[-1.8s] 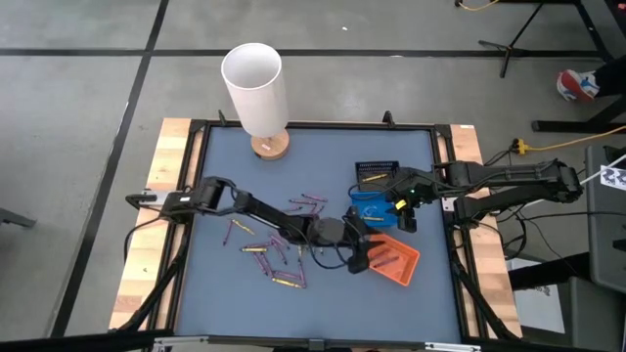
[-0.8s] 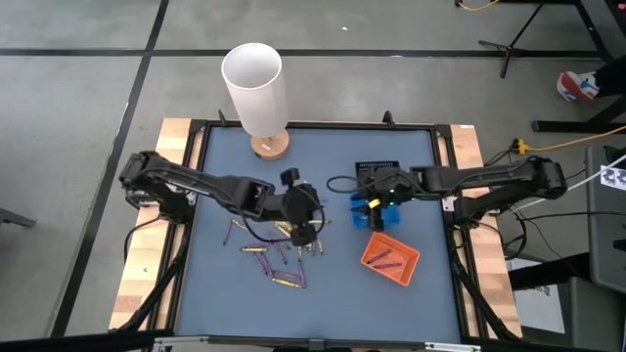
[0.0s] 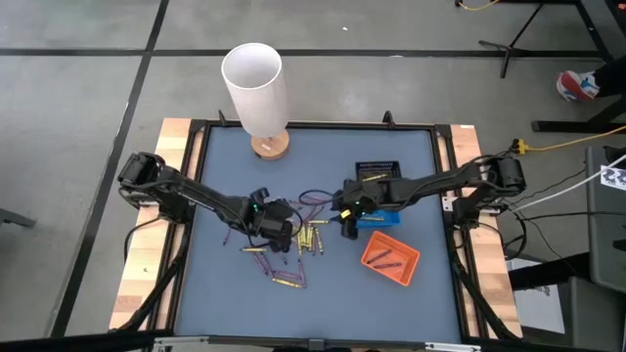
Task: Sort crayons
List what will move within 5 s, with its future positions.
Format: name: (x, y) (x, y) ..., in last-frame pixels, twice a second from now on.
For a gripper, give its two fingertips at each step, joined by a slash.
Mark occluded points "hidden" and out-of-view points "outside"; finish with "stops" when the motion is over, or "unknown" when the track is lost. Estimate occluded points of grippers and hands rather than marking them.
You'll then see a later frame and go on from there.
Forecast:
yellow crayon: (319, 222) (319, 222) (319, 222) (319, 222) (319, 222) (318, 222) (317, 222) (324, 219) (342, 215) (359, 212) (370, 208)
robot's left gripper: (281, 213)/(283, 218) (275, 209)/(277, 214) (276, 210)/(278, 215) (276, 210)/(279, 215) (277, 210)/(279, 215) (277, 210)/(279, 215) (280, 210)/(282, 216) (280, 210)/(282, 216) (281, 210)/(283, 215) (281, 216)/(283, 221) (289, 232)/(289, 237)
robot's right gripper: (331, 220)/(331, 211) (324, 229)/(324, 220) (323, 226)/(324, 217) (323, 226)/(323, 217) (323, 223)/(323, 221) (320, 224)/(320, 223) (324, 223)/(324, 221) (333, 223)/(333, 221) (365, 216)/(365, 214) (379, 211)/(379, 209) (380, 211)/(380, 209)

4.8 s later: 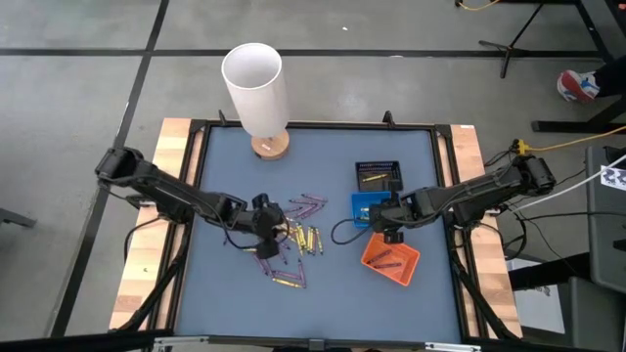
yellow crayon: (287, 234) (287, 234) (287, 234) (287, 234) (287, 234) (287, 234) (287, 233) (291, 231) (304, 221) (332, 198) (354, 186)
robot's left gripper: (284, 226)/(285, 232) (291, 237)/(291, 243) (291, 236)/(291, 242) (290, 234)/(290, 239) (287, 235)/(286, 240) (287, 234)/(286, 239) (287, 235)/(286, 237) (288, 236)/(288, 236) (305, 233)/(305, 233) (336, 202)/(336, 202) (352, 180)/(352, 180)
robot's right gripper: (380, 211)/(380, 209) (377, 213)/(377, 208) (374, 215)/(375, 207) (375, 215)/(375, 207) (375, 215)/(375, 207) (375, 215)/(375, 207) (375, 215)/(375, 207) (377, 211)/(378, 203) (389, 206)/(389, 198) (385, 206)/(385, 198) (374, 210)/(374, 202)

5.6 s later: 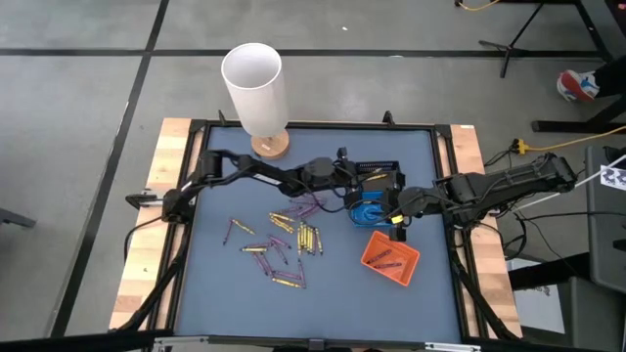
robot's left gripper: (374, 173)/(374, 174) (372, 174)/(372, 174) (372, 172)/(372, 173) (374, 176)/(374, 177) (378, 174)/(378, 174) (375, 170)/(378, 177) (366, 176)/(368, 183) (342, 193)/(342, 200) (310, 209)/(312, 217) (303, 215)/(305, 222) (304, 215)/(305, 222)
robot's right gripper: (371, 213)/(371, 204) (371, 213)/(371, 204) (371, 213)/(371, 204) (371, 213)/(371, 204) (371, 213)/(371, 205) (371, 213)/(371, 205) (370, 213)/(370, 204) (356, 214)/(357, 206) (337, 206)/(338, 198) (321, 199)/(322, 192) (320, 201)/(321, 195)

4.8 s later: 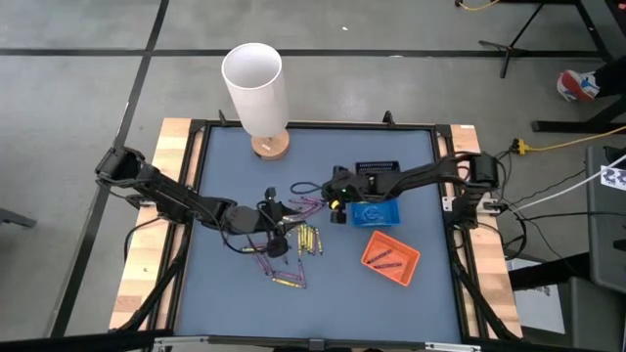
purple crayon: (314, 198) (314, 198) (314, 198) (314, 198) (314, 199) (313, 200) (321, 201) (342, 207) (369, 237) (386, 257) (386, 260)
robot's right gripper: (322, 201)/(322, 194) (320, 202)/(320, 196) (318, 204)/(319, 198) (320, 204)/(321, 197) (322, 201)/(322, 201) (322, 200)/(322, 199) (331, 199)/(331, 198) (355, 209)/(355, 208) (385, 249)/(385, 248) (393, 258)/(393, 257) (393, 260)/(394, 255)

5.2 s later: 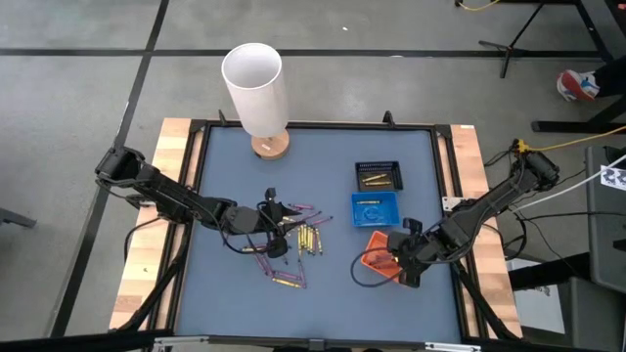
robot's left gripper: (303, 215)/(305, 223) (303, 215)/(305, 223) (303, 215)/(305, 223) (303, 215)/(305, 223) (303, 216)/(304, 223) (302, 216)/(304, 223) (302, 216)/(304, 223) (302, 216)/(304, 223) (302, 216)/(304, 223) (299, 229)/(299, 237) (292, 237)/(291, 244)
robot's right gripper: (393, 261)/(394, 254) (389, 258)/(389, 252) (371, 250)/(370, 243) (348, 218)/(348, 212) (330, 218)/(330, 211) (325, 220)/(324, 214) (324, 219)/(323, 214) (325, 223)/(324, 217) (325, 223)/(325, 219) (323, 220)/(323, 218) (334, 216)/(334, 215)

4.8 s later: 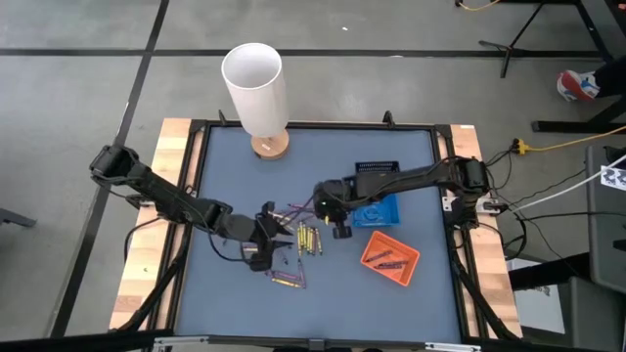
purple crayon: (322, 219) (329, 216) (350, 226) (379, 246) (390, 256) stops
robot's left gripper: (294, 237)/(293, 244) (292, 237)/(292, 244) (292, 237)/(291, 244) (292, 235)/(292, 242) (292, 233)/(292, 240) (288, 233)/(288, 240) (285, 225)/(285, 232) (282, 225)/(281, 231) (280, 228)/(280, 234) (280, 231)/(280, 233) (287, 231)/(287, 231)
robot's right gripper: (328, 216)/(328, 216) (344, 222)/(344, 221) (363, 231)/(363, 231) (392, 247)/(392, 246) (397, 257)/(397, 256) (396, 260)/(397, 256) (396, 262)/(397, 255) (396, 262)/(397, 254) (396, 261)/(397, 254) (396, 262)/(397, 255) (397, 256)/(397, 249)

